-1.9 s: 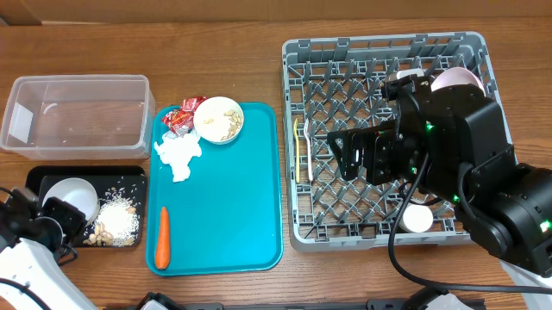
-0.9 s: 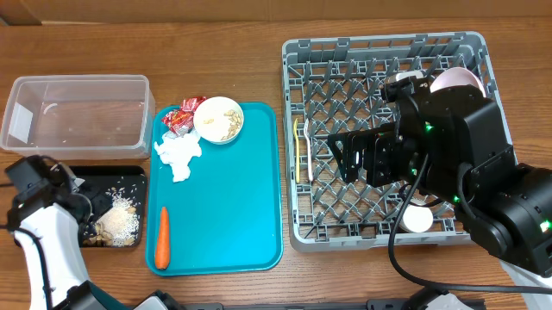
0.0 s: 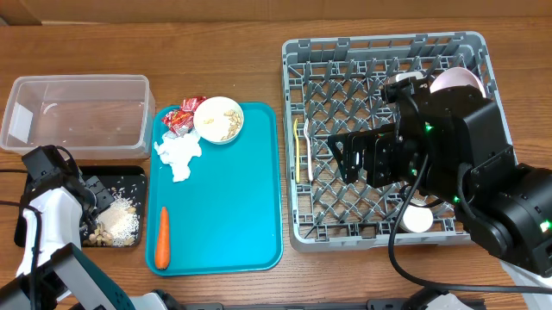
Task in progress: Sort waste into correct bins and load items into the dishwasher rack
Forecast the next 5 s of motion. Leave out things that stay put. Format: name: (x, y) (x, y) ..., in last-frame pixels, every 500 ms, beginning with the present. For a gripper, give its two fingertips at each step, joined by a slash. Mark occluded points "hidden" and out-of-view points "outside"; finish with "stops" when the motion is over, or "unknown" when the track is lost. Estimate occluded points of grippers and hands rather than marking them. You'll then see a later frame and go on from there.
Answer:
white bowl (initially empty): hidden (74, 220) (81, 185) (140, 130) (265, 76) (329, 84) (325, 80) (321, 75) (314, 76) (326, 85) (325, 98)
robot's left gripper: (92, 209)/(99, 205) (96, 208)/(96, 208) (77, 181)/(77, 181) (150, 119)/(151, 119) (274, 105)/(274, 105) (320, 101)/(320, 102) (330, 75)/(331, 75) (323, 68)/(323, 68) (309, 74)/(309, 74) (324, 87)/(324, 87) (324, 97)/(324, 97)
robot's right gripper: (330, 141)/(382, 130) (330, 142)/(382, 130) (331, 144)/(383, 133) (337, 137)/(390, 128) (371, 136)/(428, 131) (371, 142)/(428, 138) (373, 149)/(430, 145) (374, 155)/(431, 151) stops

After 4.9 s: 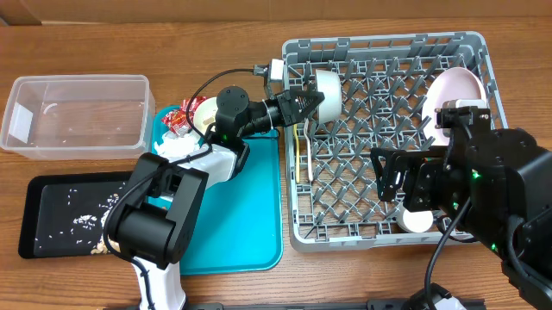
white bowl (initially empty): (328, 96) (315, 109) (309, 112) stops
white bowl (initially with food scraps): (218, 120) (218, 120) (218, 120) (218, 120) (218, 120) (218, 120) (218, 120) (218, 121) (216, 129) (208, 145) (128, 187)
rice and peanut scraps: (223, 123) (223, 123) (223, 123) (223, 123) (223, 123) hidden hidden hidden hidden (210, 148) (130, 193)
robot's left gripper: (323, 96)/(323, 96) (304, 96)/(306, 95) (274, 100)/(281, 92) (261, 106)/(274, 92) (197, 132)/(231, 127) (215, 117)/(242, 124) (226, 123)/(240, 131) (227, 132)/(238, 138) (230, 137)/(231, 137) (231, 146)/(232, 146) (139, 162)/(140, 162)
robot's right gripper: (374, 153)/(431, 150) (374, 153)/(431, 151) (374, 152)/(431, 150) (373, 152)/(430, 150) (373, 150)/(430, 148) (373, 150)/(430, 148) (360, 144)/(417, 142) (371, 145)/(429, 144) (386, 152)/(443, 149) (386, 155)/(444, 152) (387, 158)/(445, 156)

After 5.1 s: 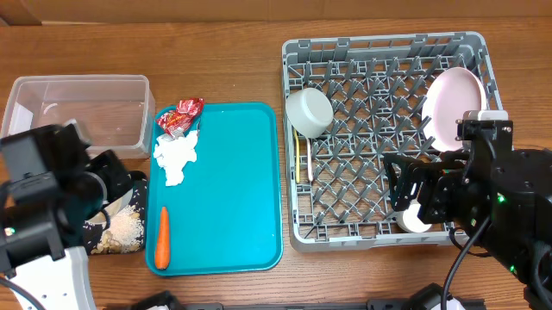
white bowl (initially with food scraps): (107, 198) (113, 186) (107, 185) (101, 188) (100, 189) (101, 185) (150, 163) (137, 80) (143, 24) (239, 53) (266, 79)
rice and peanut scraps: (109, 205) (116, 218) (117, 221) (112, 219) stops
robot's left gripper: (123, 172)/(123, 172) (111, 182)/(111, 182) (100, 181)/(100, 181) (101, 189)/(101, 189) (103, 190)/(103, 190) (101, 189)/(101, 188) (154, 174)/(154, 174) (140, 95)/(140, 95) (155, 43)/(155, 43) (278, 66)/(279, 66) (284, 110)/(284, 110)
robot's right gripper: (387, 158)/(444, 156) (387, 158)/(444, 156) (386, 156)/(444, 155) (386, 153)/(443, 152) (386, 148)/(442, 149) (385, 151)/(441, 152) (385, 151)/(441, 151) (384, 148)/(440, 148) (382, 149)/(438, 149) (380, 163)/(434, 162) (380, 168)/(435, 166)

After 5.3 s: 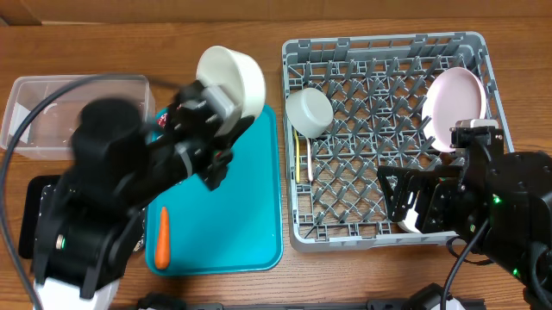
white bowl (initially with food scraps): (231, 83) (275, 105) (324, 129) (323, 134) (320, 139) (325, 146) (330, 152) (333, 156) (334, 157) (329, 157) (324, 157)
robot's left gripper: (250, 117)/(250, 118) (283, 125)/(283, 125) (321, 152)/(321, 152) (320, 138)/(320, 138) (323, 150)/(324, 150) (330, 161)/(330, 161) (335, 171)/(335, 171) (335, 172)/(335, 172) (338, 174)/(338, 174) (320, 166)/(321, 168) (320, 169)/(320, 169)

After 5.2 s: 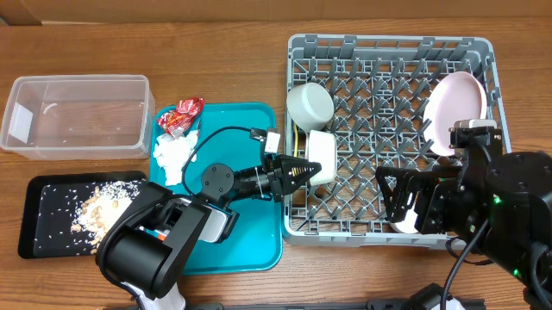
white bowl (initially with food scraps): (322, 158) (321, 155) (317, 153) (299, 159) stops
red foil wrapper: (180, 116) (180, 116) (180, 116) (180, 116) (180, 116) (180, 116) (180, 116) (180, 116) hidden (191, 123) (197, 102)
robot's left gripper: (320, 166)/(320, 166) (317, 160)/(319, 163) (298, 154)/(300, 156) (271, 145)/(274, 145) (277, 147)/(278, 148) (260, 155)/(262, 155) (160, 142)/(208, 138) (163, 161)/(200, 155) (169, 164)/(196, 159) (178, 165)/(179, 165) (140, 108)/(140, 108)
robot's right gripper: (379, 172)/(433, 170) (379, 172)/(433, 170) (379, 172)/(433, 170) (379, 172)/(433, 170) (379, 172)/(433, 170) (379, 171)/(433, 169) (377, 164)/(431, 162) (377, 163)/(431, 161) (378, 167)/(432, 165) (377, 166)/(432, 164) (376, 158)/(430, 156)

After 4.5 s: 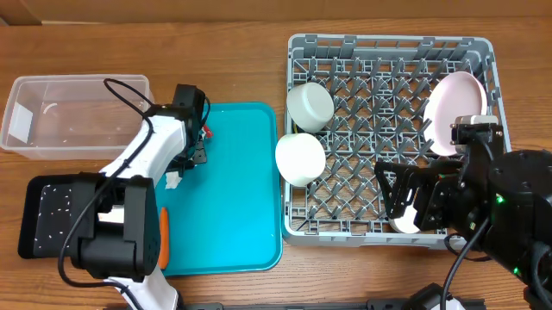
crumpled white napkin: (175, 159) hidden hidden (105, 124) (105, 124) (105, 124) hidden hidden (105, 124) stops
red foil wrapper: (191, 123) (197, 102) (201, 90) (202, 87) (204, 82) hidden hidden hidden (129, 124) stops
robot's left gripper: (178, 165)/(179, 165) (140, 108)/(140, 108) (107, 114)/(144, 99) (184, 77)/(218, 73) (203, 92)/(215, 90) (202, 91)/(202, 91) (135, 98)/(135, 98) (116, 140)/(138, 132) (154, 175)/(185, 168) (169, 230)/(197, 222) (159, 237)/(188, 225)
robot's right gripper: (377, 166)/(432, 164) (376, 158)/(430, 156) (376, 159)/(430, 157) (370, 156)/(424, 154) (361, 156)/(415, 156) (375, 163)/(429, 161) (372, 163)/(426, 161) (370, 165)/(423, 162) (385, 163)/(438, 158) stops

